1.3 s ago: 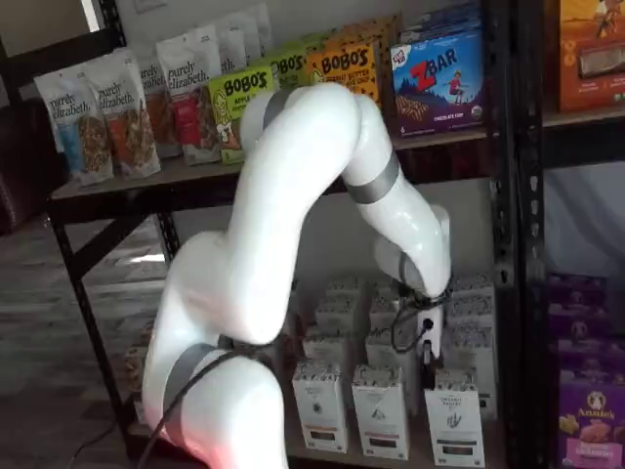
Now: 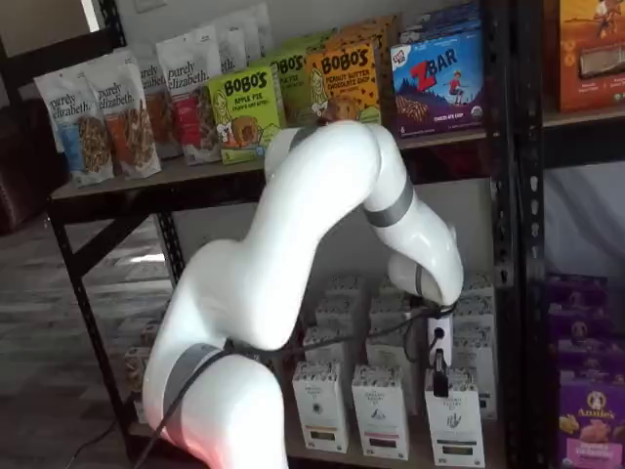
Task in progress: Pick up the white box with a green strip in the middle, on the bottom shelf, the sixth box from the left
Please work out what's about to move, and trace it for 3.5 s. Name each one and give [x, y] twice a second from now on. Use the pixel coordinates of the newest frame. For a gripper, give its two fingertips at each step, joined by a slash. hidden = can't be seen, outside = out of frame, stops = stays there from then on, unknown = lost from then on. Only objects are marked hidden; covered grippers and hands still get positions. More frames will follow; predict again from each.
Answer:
white box with green strip: [454, 419] [454, 419] [454, 420] [454, 422] [453, 423] [452, 425] [439, 423] [418, 412]
gripper: [442, 390]/[442, 358] [445, 398]/[446, 366] [446, 408]/[447, 376] [449, 406]/[449, 381] [448, 407]/[448, 383] [446, 409]/[447, 388] [433, 409]/[434, 386] [410, 397]/[412, 374]

